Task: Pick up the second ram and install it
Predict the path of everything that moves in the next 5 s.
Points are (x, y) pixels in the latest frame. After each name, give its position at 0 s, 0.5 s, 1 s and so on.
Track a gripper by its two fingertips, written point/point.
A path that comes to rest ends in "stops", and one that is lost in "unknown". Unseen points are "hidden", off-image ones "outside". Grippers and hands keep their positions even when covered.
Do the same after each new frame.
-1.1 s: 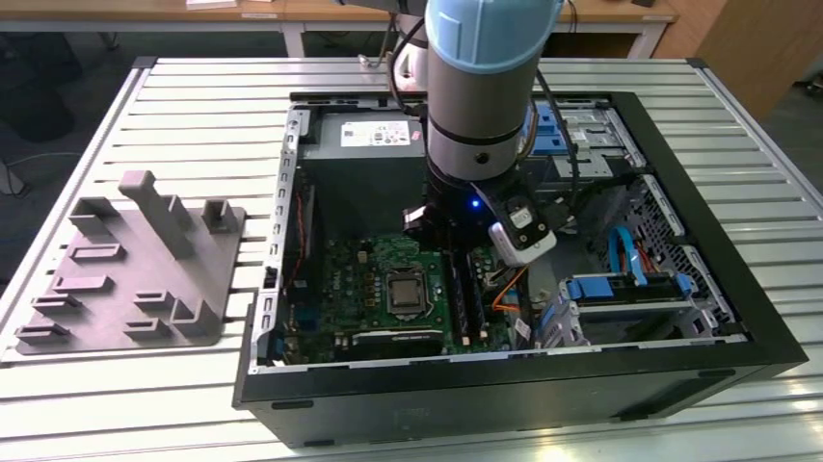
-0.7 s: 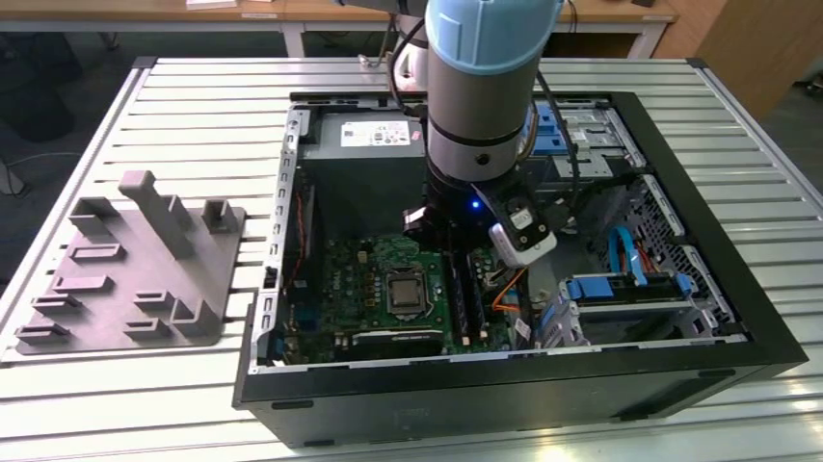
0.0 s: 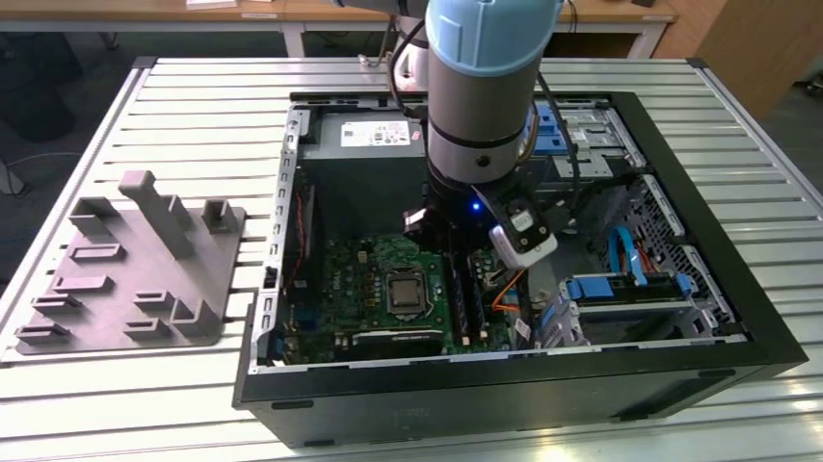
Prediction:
gripper: (463, 266)/(462, 266) (463, 267)/(463, 267) (463, 268)/(463, 268) (463, 269)/(463, 269) (463, 270)/(463, 270) (464, 271)/(463, 271) (464, 272)/(463, 272) (464, 276)/(464, 276) (466, 286)/(466, 286) (467, 293)/(467, 293) (468, 300)/(468, 300)

